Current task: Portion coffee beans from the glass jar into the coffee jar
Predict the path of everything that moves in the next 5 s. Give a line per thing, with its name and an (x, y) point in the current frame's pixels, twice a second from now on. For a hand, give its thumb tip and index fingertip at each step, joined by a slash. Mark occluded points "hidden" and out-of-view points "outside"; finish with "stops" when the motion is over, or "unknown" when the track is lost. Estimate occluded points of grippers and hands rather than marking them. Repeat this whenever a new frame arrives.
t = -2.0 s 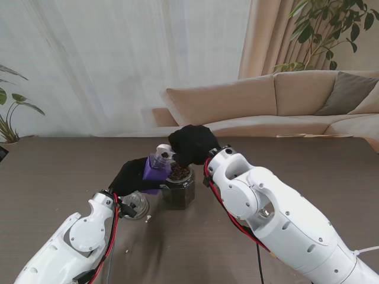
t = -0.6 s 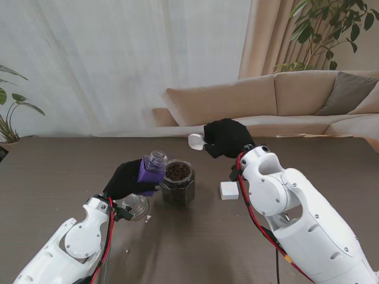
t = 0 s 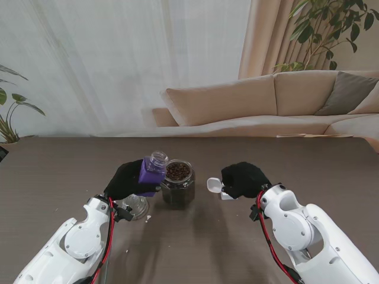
white plastic scoop: (231, 191) (227, 221) (223, 225) (219, 230) stops
right hand: (222, 189)/(223, 182) (219, 217)/(218, 209) (215, 222)/(215, 213) (211, 227)/(212, 218) (214, 213)/(213, 200) (222, 200)/(218, 181) (233, 199)/(226, 176) (232, 199)/(227, 179) (231, 199)/(226, 179) (229, 200)/(225, 179) (227, 198)/(226, 177)

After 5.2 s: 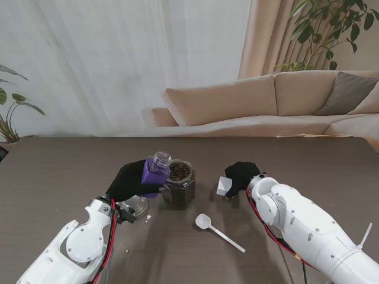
purple coffee jar: (156, 175) (160, 176) (164, 178) (167, 180) stops
white square cap: (226, 186) (216, 160) (199, 149) (188, 157) (183, 162) stops
left hand: (164, 189)/(153, 161) (168, 190)/(159, 162) (171, 193)/(164, 163) (175, 194)/(168, 164) stops
right hand: (226, 196)/(227, 176) (215, 172)/(221, 150) (198, 162)/(205, 138) (187, 171)/(194, 146) (182, 176)/(189, 151) (180, 178)/(187, 152) (178, 179)/(185, 153) (179, 177)/(183, 151) (180, 174)/(184, 151) stops

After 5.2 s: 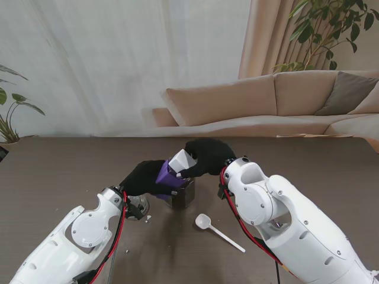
right hand: (178, 175)/(186, 149) (182, 166)/(191, 143) (192, 166)/(187, 143) (203, 166)/(182, 144) (199, 168)/(182, 148) (195, 170)/(181, 151) (196, 173)/(179, 151) (189, 173)/(186, 153) (185, 166)/(192, 152) (188, 160)/(192, 150) (197, 172)/(184, 146)

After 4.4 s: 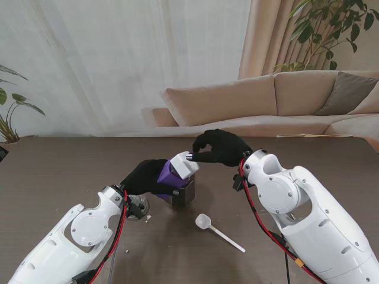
right hand: (187, 157)/(194, 151) (196, 172)/(184, 146) (192, 173)/(190, 152) (185, 170)/(194, 156) (186, 169)/(192, 156) (191, 171)/(187, 155) (196, 173)/(183, 154) (194, 174)/(183, 154) (188, 174)/(188, 155) (185, 174)/(185, 153) (181, 174)/(177, 146)

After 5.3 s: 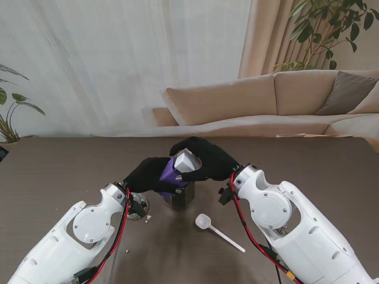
purple coffee jar: (173, 176) (172, 178) (172, 176) (171, 172) (174, 168) (186, 162) (211, 163) (226, 179) (228, 185) stops
white square cap: (187, 162) (185, 165) (184, 163) (184, 159) (187, 155) (199, 148) (218, 148) (226, 165) (228, 170) stops
left hand: (181, 191)/(175, 159) (180, 191)/(175, 158) (180, 189)/(173, 155) (179, 183)/(174, 147) (178, 176)/(179, 140) (172, 172)/(176, 142) (164, 174)/(168, 152) (161, 179)/(165, 159) stops
right hand: (177, 178)/(171, 154) (176, 180)/(169, 158) (175, 179)/(168, 158) (174, 176)/(168, 154) (177, 172)/(170, 149) (189, 165)/(183, 146) (211, 164)/(205, 147) (222, 179)/(216, 165) (224, 183)/(219, 169) (225, 183)/(220, 169) (224, 181)/(218, 163)

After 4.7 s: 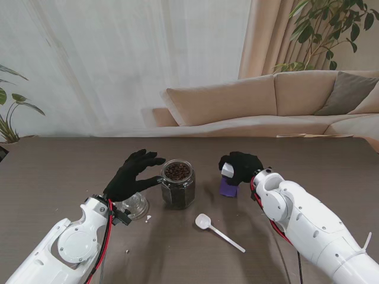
left hand: (162, 179)/(166, 160) (163, 179)/(166, 160) (165, 177)/(169, 158) (165, 178)/(169, 159) (162, 182)/(164, 163) (140, 198)/(143, 176) (133, 205)/(139, 181) (135, 210)/(141, 186) (136, 212)/(143, 190) (136, 212)/(143, 191) (139, 211)/(143, 191)
right hand: (226, 182)/(220, 169) (223, 180)/(217, 160) (214, 159)/(214, 146) (211, 165)/(210, 152) (211, 182)/(209, 169) (213, 183)/(211, 170) (213, 183)/(210, 170) stops

